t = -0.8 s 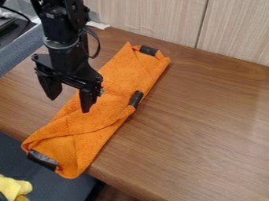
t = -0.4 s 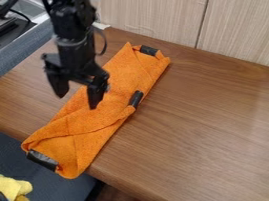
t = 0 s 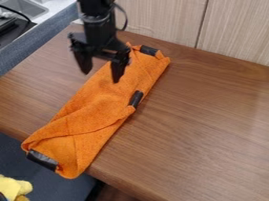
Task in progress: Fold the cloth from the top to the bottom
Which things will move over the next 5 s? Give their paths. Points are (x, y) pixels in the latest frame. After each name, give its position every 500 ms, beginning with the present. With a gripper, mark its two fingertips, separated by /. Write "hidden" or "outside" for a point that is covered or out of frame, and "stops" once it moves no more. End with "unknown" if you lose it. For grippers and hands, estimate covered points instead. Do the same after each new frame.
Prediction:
orange cloth: (99, 110) (99, 110) (99, 110) (99, 110) (99, 110) (99, 110) (100, 104) (98, 102) (91, 109) (83, 121) (80, 125)
black robot gripper: (86, 74)/(115, 83) (112, 56)/(139, 64) (131, 48)/(156, 53) (138, 52)/(163, 57) (141, 54)/(162, 58) (143, 56)/(160, 58) (142, 44)/(152, 46) (132, 43)/(139, 44) (113, 63)/(120, 65) (93, 95)/(101, 97) (88, 104)/(100, 107)

